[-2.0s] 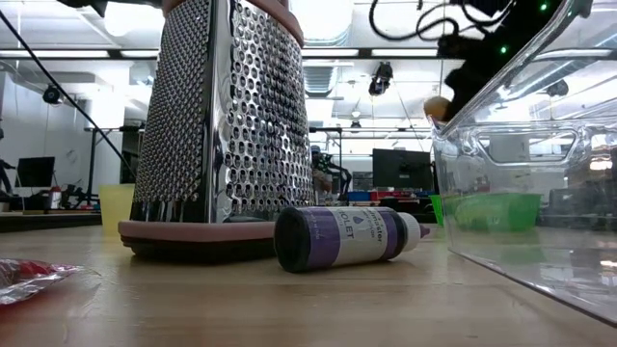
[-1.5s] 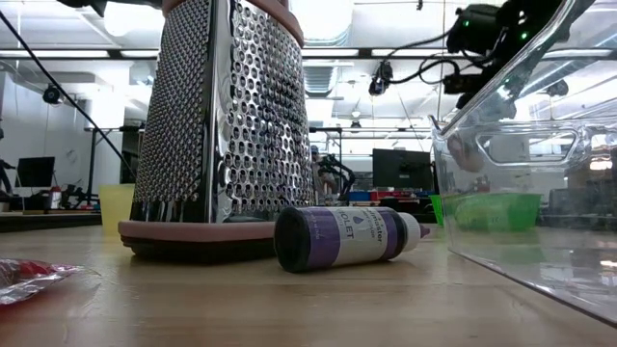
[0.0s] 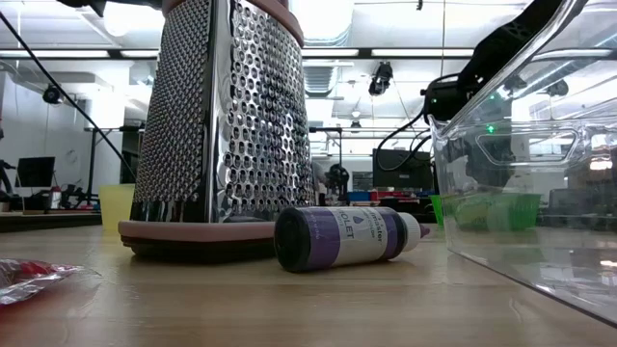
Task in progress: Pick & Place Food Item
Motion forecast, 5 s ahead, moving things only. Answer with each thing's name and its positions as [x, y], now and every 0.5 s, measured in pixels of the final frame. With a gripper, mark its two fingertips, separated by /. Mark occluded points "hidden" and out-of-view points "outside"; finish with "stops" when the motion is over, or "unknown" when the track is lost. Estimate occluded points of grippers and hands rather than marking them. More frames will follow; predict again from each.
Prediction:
robot's left gripper: [259, 2]/outside [259, 2]/outside [259, 2]/outside [259, 2]/outside [259, 3]/outside [259, 4]/outside [258, 3]/outside [246, 12]/[244, 1] [240, 44]/[244, 40] [278, 63]/[280, 53] [323, 95]/[328, 81]
robot's right gripper: [488, 210]/[489, 210] [488, 210]/[488, 210] [488, 213]/[490, 208] [485, 202]/[487, 196] [466, 179]/[470, 177] [437, 140]/[434, 142] [397, 130]/[388, 133] [363, 153]/[355, 155] [364, 128]/[357, 135] [395, 47]/[390, 59] [415, 68]/[411, 75]

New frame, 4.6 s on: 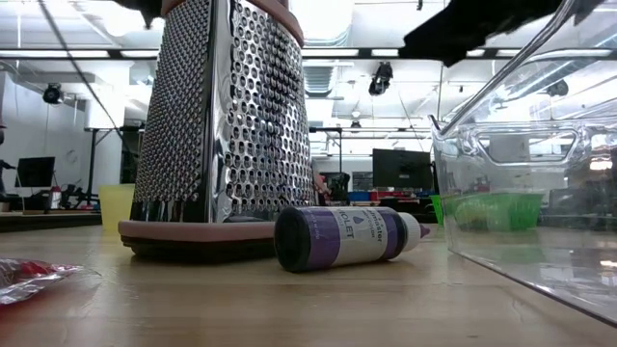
robot's left gripper: [290, 70]/[293, 58] [329, 99]/[335, 85] [337, 132]/[348, 118] [337, 162]/[349, 148] [331, 189]/[344, 183] [330, 199]/[345, 196] [323, 210]/[336, 209] [316, 227]/[327, 228] [332, 218]/[335, 218] [344, 180]/[348, 180] [326, 106]/[327, 104]
robot's right gripper: [403, 44]/[398, 56] [417, 70]/[412, 78] [422, 60]/[418, 68] [425, 54]/[420, 63] [425, 54]/[420, 64] [425, 54]/[420, 63] [425, 54]/[420, 63] [424, 53]/[419, 62] [424, 53]/[419, 62] [424, 53]/[419, 62] [406, 56]/[403, 65]

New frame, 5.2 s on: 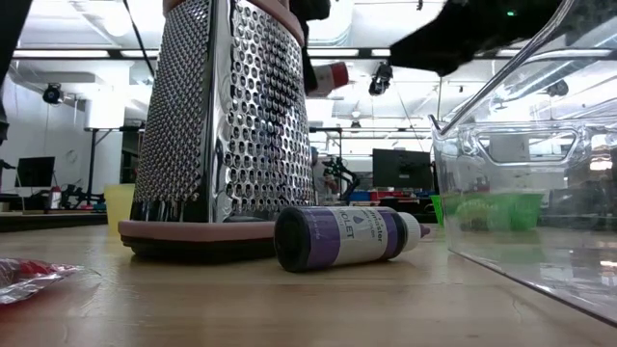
red food coloring bottle: [319, 80] [304, 67] [306, 65] [309, 63] [312, 62] [313, 61] [314, 59] [314, 58] [314, 55] [312, 25] [310, 8]
robot's left gripper: [314, 88]/[314, 85] [297, 78]/[296, 76] [300, 74]/[298, 73] [302, 72]/[300, 71] [303, 72]/[302, 71] [305, 71]/[303, 69] [307, 69]/[305, 68] [308, 69]/[306, 68] [311, 61]/[307, 59] [301, 3]/outside outside
robot's right gripper: [387, 52]/[386, 62] [342, 61]/[346, 69] [334, 51]/[336, 61] [326, 47]/[328, 57] [326, 48]/[328, 58] [326, 50]/[327, 57] [327, 48]/[326, 56] [327, 48]/[326, 54] [326, 46]/[326, 53] [323, 38]/[324, 44] outside

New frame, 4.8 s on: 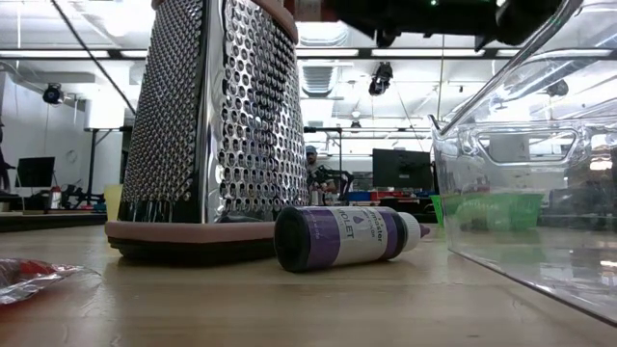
red food coloring bottle: [310, 8] hidden hidden hidden hidden hidden hidden hidden hidden [299, 0] [292, 1]
robot's right gripper: [328, 3]/[329, 10] outside outside outside outside outside outside outside outside outside/[316, 19] [314, 24]/[318, 39]

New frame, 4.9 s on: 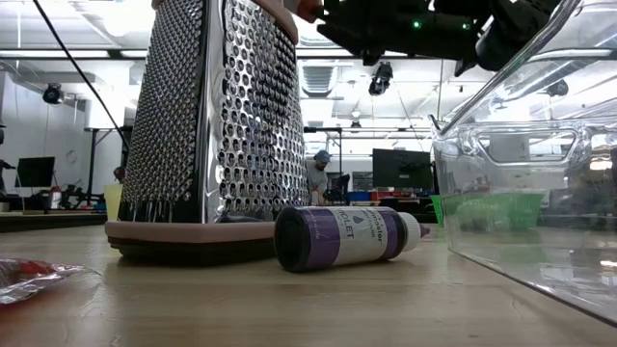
red food coloring bottle: [292, 1] hidden [171, 17] [167, 34] hidden hidden hidden hidden hidden hidden hidden
robot's left gripper: outside [223, 19]/[220, 14] [186, 82]/[183, 80] [185, 120]/[182, 119] [185, 140]/[183, 138] [184, 165]/[182, 163] [180, 176]/[179, 175] [181, 182]/[180, 181] [184, 182]/[183, 181] [185, 183]/[183, 179] [189, 173]/[187, 168]
robot's right gripper: [313, 16]/[317, 31] [331, 38]/[333, 51] [354, 54]/[353, 66] [369, 60]/[363, 72] [377, 61]/[368, 74] stops

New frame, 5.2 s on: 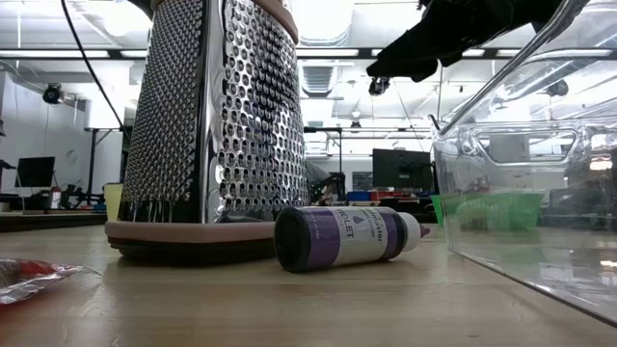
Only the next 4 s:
robot's left gripper: [192, 163]/[190, 157] [223, 79]/[223, 69] outside [255, 1]/outside [225, 18]/outside [224, 32]/[211, 15] [223, 43]/[212, 29] [223, 40]/[212, 26] [224, 34]/[213, 19]
robot's right gripper: [378, 60]/[369, 73] [379, 63]/[369, 76] [382, 73]/[371, 82] [380, 94]/[375, 96] [368, 91]/[362, 95] [332, 159]/[327, 163] [328, 176]/[321, 181] [332, 181]/[327, 188] [341, 193]/[339, 202]

